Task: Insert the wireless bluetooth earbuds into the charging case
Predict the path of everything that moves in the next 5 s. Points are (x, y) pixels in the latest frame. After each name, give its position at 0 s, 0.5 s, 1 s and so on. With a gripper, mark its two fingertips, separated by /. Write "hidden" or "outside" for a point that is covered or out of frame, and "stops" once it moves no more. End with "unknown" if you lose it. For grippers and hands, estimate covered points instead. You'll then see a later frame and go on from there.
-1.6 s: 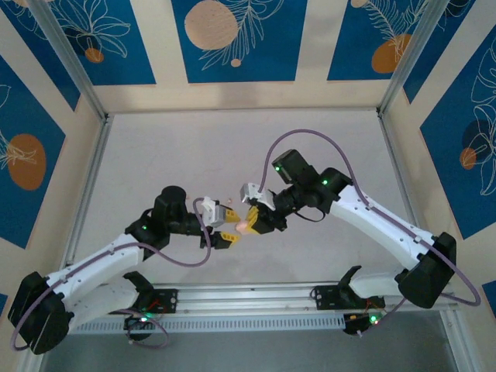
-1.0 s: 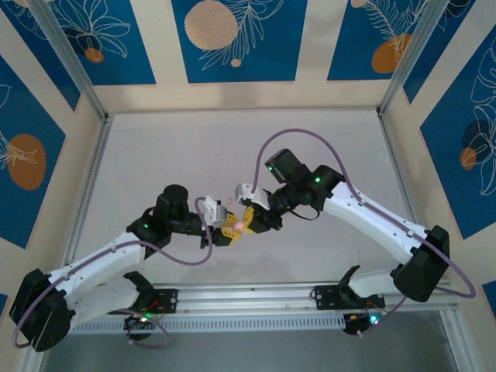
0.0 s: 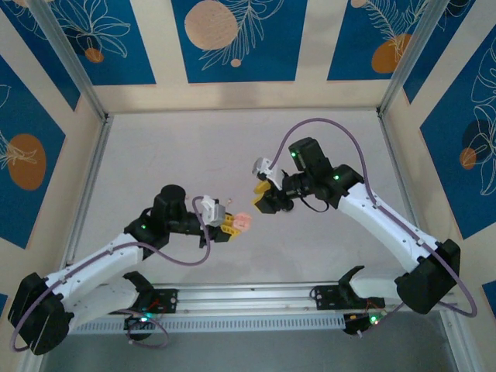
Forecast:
pink charging case: (242, 222) (222, 208) (203, 194) (202, 196) (201, 197) (201, 197) (203, 200) (209, 205) (225, 205) (233, 198) (233, 196)
pink earbud: (229, 202) (229, 202) (229, 202) (229, 202) (229, 202) (229, 202) (230, 202) (239, 201) (245, 196) (239, 193) (237, 192)
robot's left gripper: (239, 226)/(239, 230) (219, 203)/(221, 206) (204, 200)/(206, 202) (201, 202)/(204, 204) (201, 202)/(204, 204) (202, 203)/(205, 205) (202, 206)/(205, 208) (210, 210)/(212, 211) (227, 211)/(228, 213) (235, 204)/(236, 206) (236, 203)/(237, 205)
robot's right gripper: (253, 203)/(255, 193) (249, 188)/(255, 184) (234, 197)/(241, 197) (227, 197)/(234, 197) (226, 200)/(233, 199) (228, 201)/(233, 200) (228, 200)/(230, 200) (240, 199)/(241, 199) (247, 194)/(249, 193) (243, 190)/(244, 189) (239, 189)/(240, 189)

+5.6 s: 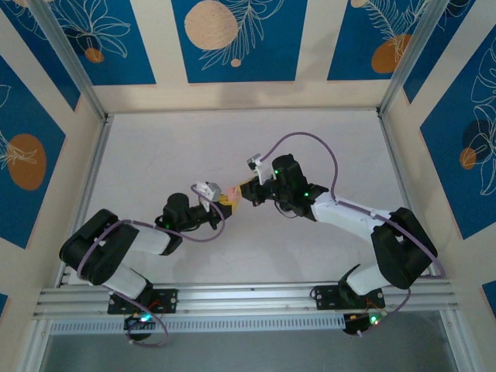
robot's right gripper: (239, 187)/(240, 187) (240, 191)/(241, 190) (239, 193)/(241, 191) (238, 197)/(243, 190) (248, 190)/(252, 185) (244, 197)/(248, 193) (244, 196)/(247, 192) (245, 193)/(249, 189) (244, 191)/(247, 187) (243, 193)/(247, 188) (236, 190)/(239, 184)

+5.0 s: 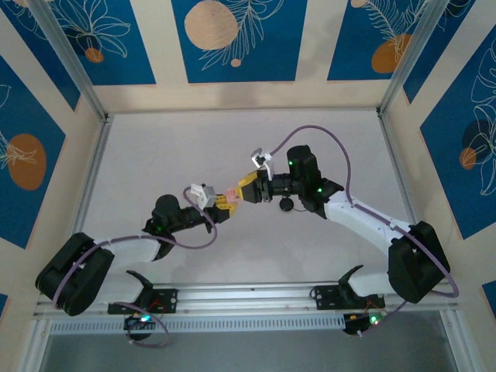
pink charging case: (233, 195) (231, 198) (230, 200) (229, 202) (225, 197) (197, 188) (172, 191) (150, 195) stops
pink earbud: (235, 194) (234, 196) (233, 198) (232, 201) (227, 195) (199, 187) (174, 189) (153, 192) stops
robot's left gripper: (235, 202)/(236, 205) (233, 204)/(234, 207) (231, 206)/(233, 209) (230, 208)/(231, 211) (226, 204)/(228, 207) (200, 194)/(203, 196) (160, 194)/(163, 193) (155, 199)/(157, 198) stops
robot's right gripper: (236, 190)/(240, 184) (236, 193)/(240, 188) (236, 196)/(240, 191) (233, 201)/(237, 197) (234, 200)/(238, 195) (227, 185)/(232, 179) (200, 188)/(205, 183) (185, 196)/(190, 191) (183, 197)/(188, 192) (186, 199)/(189, 195) (219, 213)/(221, 210)

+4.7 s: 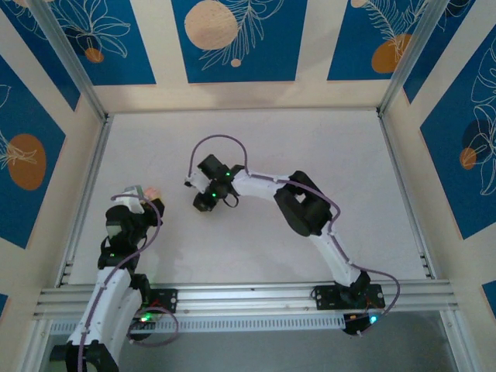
pink earbud: hidden hidden (235, 212) (235, 212) (235, 212) (235, 213) (236, 213) (235, 215) (234, 220) stops
robot's left gripper: (156, 199)/(159, 198) (158, 199)/(161, 199) (159, 200)/(162, 199) (159, 199)/(162, 198) (159, 199)/(162, 198) (159, 199)/(162, 198) (160, 199)/(162, 198) (160, 199)/(162, 198) (160, 199)/(162, 198) (162, 199)/(164, 199) (167, 198)/(169, 198)
robot's right gripper: (197, 206)/(199, 203) (235, 215)/(238, 211) (226, 198)/(232, 194) (229, 207)/(235, 205) (227, 210)/(232, 208) (226, 214)/(231, 211) (229, 205)/(236, 202) (229, 211)/(234, 208) (223, 221)/(228, 218) (223, 222)/(228, 219) (241, 219)/(248, 218)

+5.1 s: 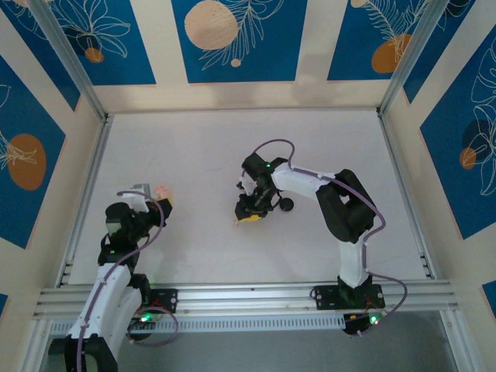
pink charging case: (163, 193) (163, 192) (163, 192) (162, 192) (161, 191) (161, 191) (166, 193) (199, 204) (233, 215) (237, 209) (239, 205)
pink earbud: (165, 191) (165, 191) (165, 191) (164, 190) (164, 190) (164, 190) (168, 191) (202, 203) (236, 215) (239, 209) (241, 205)
pink earbud: (236, 222) (233, 222) (233, 223) (233, 224) (233, 225) (233, 225) (233, 225) hidden hidden hidden (243, 199)
robot's left gripper: (167, 198)/(169, 198) (166, 198)/(169, 197) (166, 198)/(169, 198) (165, 197)/(168, 197) (165, 197)/(168, 197) (165, 197)/(167, 197) (166, 198)/(168, 197) (192, 201)/(195, 202) (231, 220)/(233, 222) (241, 211)/(243, 214) (240, 207)/(242, 210)
robot's right gripper: (240, 220)/(248, 220) (228, 219)/(235, 218) (230, 215)/(237, 214) (233, 220)/(242, 219) (228, 224)/(235, 223) (228, 224)/(235, 223) (231, 224)/(234, 223) (240, 212)/(243, 211) (252, 197)/(254, 196) (249, 200)/(251, 198) (243, 201)/(245, 200)

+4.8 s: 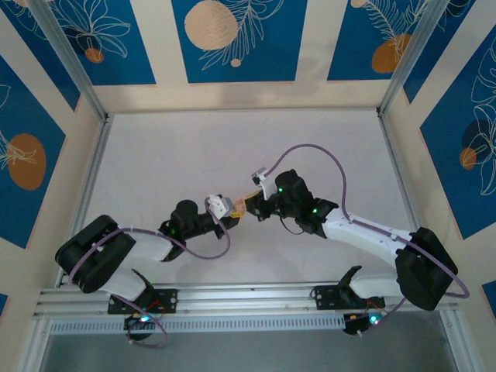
pink charging case: (239, 205) (238, 204) (236, 202) (234, 200) (233, 199) (232, 199) (234, 202) (234, 202) (233, 202) (231, 204) (228, 202)
pink earbud: (242, 205) (240, 204) (239, 202) (236, 200) hidden (234, 199) (236, 202) (236, 203) (235, 203) (234, 204) (230, 202)
pink earbud: (244, 199) (242, 198) (239, 197) (236, 197) (234, 196) (234, 197) (236, 200) (236, 201) (235, 202) (234, 203) (250, 245)
robot's left gripper: (241, 209)/(243, 212) (239, 205)/(241, 208) (238, 205)/(239, 208) (234, 204)/(236, 207) (233, 203)/(235, 205) (232, 203)/(234, 206) (234, 206)/(236, 209) (235, 207)/(236, 210) (233, 207)/(235, 210) (232, 208)/(234, 211) (229, 207)/(231, 210)
robot's right gripper: (244, 201)/(246, 199) (242, 200)/(244, 199) (239, 200)/(241, 199) (236, 200)/(238, 199) (232, 203)/(238, 199) (233, 202)/(241, 195) (242, 197)/(247, 192) (242, 206)/(247, 203) (239, 209)/(243, 207) stops

